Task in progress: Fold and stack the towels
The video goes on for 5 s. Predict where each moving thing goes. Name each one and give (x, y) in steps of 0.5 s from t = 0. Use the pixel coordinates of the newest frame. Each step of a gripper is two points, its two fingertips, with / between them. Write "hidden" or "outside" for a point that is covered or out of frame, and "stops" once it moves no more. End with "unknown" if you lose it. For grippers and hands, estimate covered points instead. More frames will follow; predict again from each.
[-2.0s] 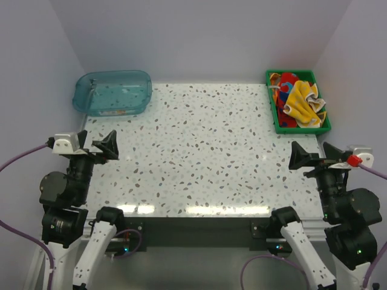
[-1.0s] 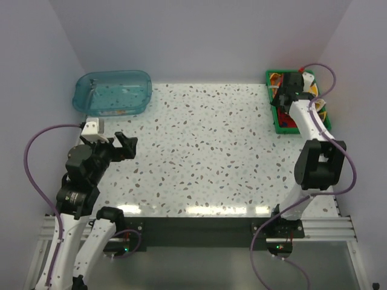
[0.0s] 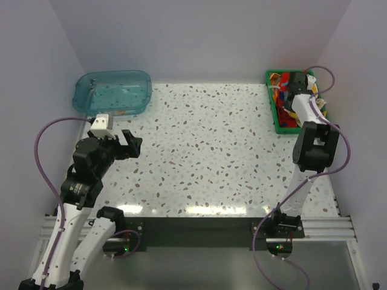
yellow and grey duck towel: (304, 105) (259, 94) (209, 148) (198, 163) (198, 163) (198, 163) (198, 162) (199, 160) (197, 155) (196, 155) (196, 158)
robot's left gripper: (119, 138)/(141, 138) (119, 132)/(142, 133) (121, 142)/(143, 142) (146, 166)/(163, 165) (157, 178)/(168, 178) (161, 173)/(170, 175) (164, 169)/(172, 171) (169, 172)/(178, 175) (171, 173)/(178, 175) (179, 176)/(179, 176) (179, 181)/(179, 181)
robot's right gripper: (293, 109)/(293, 109) (258, 55)/(258, 55) (189, 174)/(192, 171) (205, 162)/(216, 157) (196, 172)/(206, 169) (196, 173)/(206, 170) (199, 174)/(209, 171) (200, 168)/(211, 167) (201, 158)/(211, 157) (205, 167)/(216, 165) (199, 196)/(210, 188)

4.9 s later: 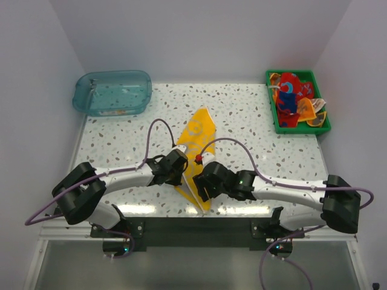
yellow and grey duck towel: (196, 158) (197, 158) (197, 158) (197, 157) (195, 140) (189, 100) (187, 106) (191, 104) (196, 92) (189, 119) (190, 145)
robot's left gripper: (179, 181)/(179, 181) (179, 181)/(179, 181) (179, 181)/(179, 181) (179, 181)/(179, 181) (169, 158)/(169, 158) (158, 63)/(158, 63) (149, 64)/(149, 64) (161, 63)/(161, 63) (158, 75)/(158, 75) (148, 92)/(148, 92) (153, 91)/(153, 91)
robot's right gripper: (199, 194)/(210, 186) (201, 210)/(209, 202) (196, 213)/(205, 203) (211, 202)/(211, 202) (216, 158)/(216, 158) (214, 78)/(214, 78) (227, 74)/(227, 74) (218, 64)/(218, 64) (224, 75)/(224, 75) (232, 96)/(232, 96) (230, 97)/(230, 97)

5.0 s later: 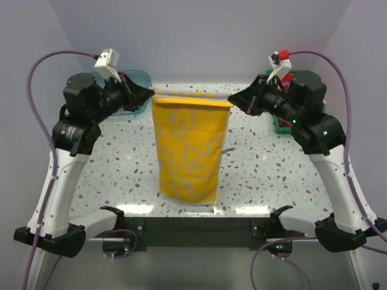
yellow and grey duck towel: (190, 145) (192, 144) (193, 148) (193, 152) (193, 146) (193, 140) (193, 145) (192, 152) (191, 153) stops
robot's left gripper: (152, 90)/(152, 90) (167, 99)/(167, 99) (167, 129)/(167, 129) (163, 162)/(163, 162) (163, 149)/(163, 149) (173, 101)/(173, 101) (173, 106)/(173, 106) (163, 152)/(163, 152) (162, 164)/(162, 164) (156, 162)/(161, 162) (151, 159)/(160, 159)
robot's right gripper: (231, 96)/(231, 96) (220, 101)/(220, 101) (222, 133)/(222, 133) (217, 168)/(217, 168) (215, 157)/(215, 157) (225, 108)/(225, 108) (225, 117)/(225, 117) (215, 161)/(215, 161) (214, 171)/(214, 171) (216, 173)/(219, 174) (212, 168)/(219, 168)

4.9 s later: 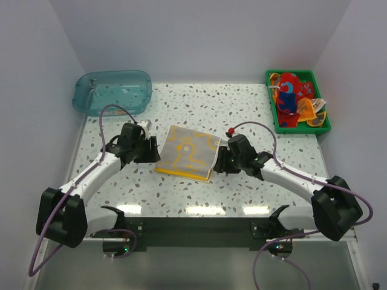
yellow and grey duck towel: (188, 153) (187, 153) (187, 152) (190, 152) (193, 151) (196, 151) (200, 151) stops
robot's left gripper: (149, 158)/(160, 158) (159, 162)/(162, 162) (161, 162)/(165, 162) (162, 162)/(167, 162) (163, 158)/(168, 158) (166, 149)/(166, 149) (164, 138)/(173, 137) (181, 163)/(187, 165) (205, 174)/(208, 177) (211, 172)/(214, 175) (213, 174)/(215, 176)
robot's right gripper: (214, 169)/(222, 169) (200, 171)/(204, 170) (207, 174)/(210, 174) (216, 167)/(219, 167) (216, 167)/(219, 167) (216, 168)/(219, 167) (218, 165)/(227, 162) (219, 133)/(225, 128) (216, 132)/(219, 128) (215, 133)/(218, 130) (215, 136)/(218, 133)

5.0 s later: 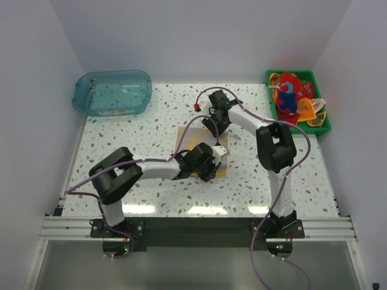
robot's left gripper: (213, 174)/(215, 176) (214, 175)/(216, 177) (215, 176)/(216, 178) (215, 176)/(216, 178) (215, 177)/(216, 179) (215, 179)/(216, 180) (212, 175)/(217, 181) (183, 127)/(193, 134) (179, 116)/(186, 124) (183, 122)/(188, 129) (185, 128)/(188, 134)
robot's right gripper: (215, 136)/(218, 132) (220, 133)/(221, 131) (224, 121)/(225, 120) (221, 131)/(230, 123) (226, 134)/(230, 129) (231, 125)/(235, 122) (227, 126)/(234, 120) (230, 134)/(236, 129) (229, 137)/(234, 133) (231, 138)/(231, 138) (231, 138)/(231, 138)

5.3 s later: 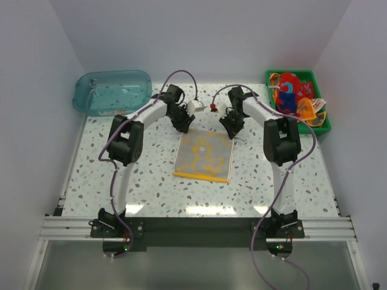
yellow and grey duck towel: (204, 155) (204, 155) (203, 131) (200, 123) (197, 136) (197, 139) (197, 143) (197, 147) stops
robot's left gripper: (186, 129)/(188, 133) (188, 130)/(188, 131) (182, 120)/(182, 120) (170, 87)/(170, 88) (169, 106)/(169, 106) (173, 117)/(173, 118) (172, 124)/(172, 124) (169, 135)/(169, 135) (170, 147)/(171, 147) (159, 147)/(172, 151) (178, 138)/(187, 140)
robot's right gripper: (231, 138)/(231, 138) (231, 138)/(231, 138) (230, 120)/(230, 120) (233, 92)/(233, 92) (231, 113)/(231, 113) (222, 127)/(222, 127) (225, 126)/(225, 126) (223, 137)/(223, 137) (224, 146)/(224, 146) (223, 153)/(226, 151) (216, 143)/(220, 141)

